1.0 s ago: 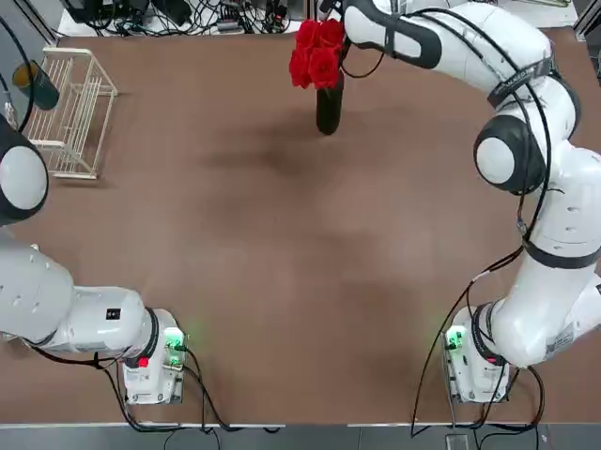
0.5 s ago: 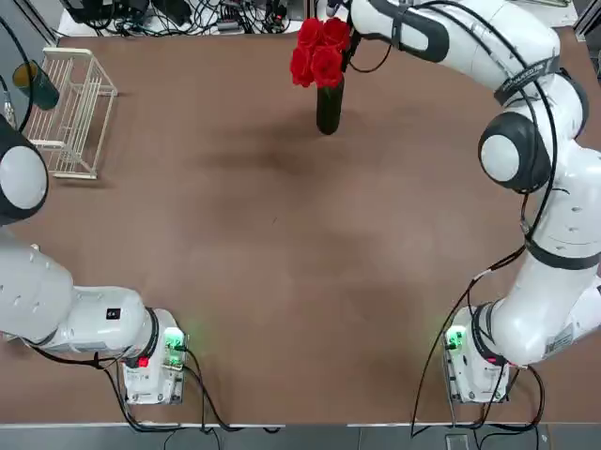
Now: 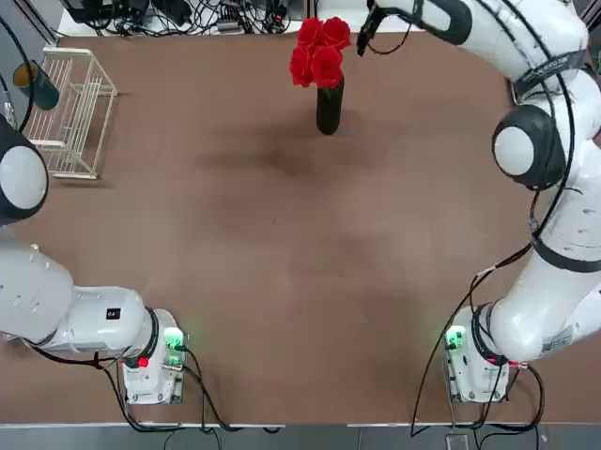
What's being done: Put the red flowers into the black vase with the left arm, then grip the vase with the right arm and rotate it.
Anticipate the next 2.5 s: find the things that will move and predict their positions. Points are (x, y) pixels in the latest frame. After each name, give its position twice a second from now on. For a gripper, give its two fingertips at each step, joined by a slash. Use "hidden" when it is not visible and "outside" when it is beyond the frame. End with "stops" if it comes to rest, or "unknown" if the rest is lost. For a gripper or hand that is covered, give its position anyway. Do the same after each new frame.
right gripper: (361, 54)/(366, 22) (418, 22)/(421, 4) (470, 8)/(494, 3) (493, 9)/(528, 7) (497, 11)/(533, 10) (500, 12)/(535, 12)

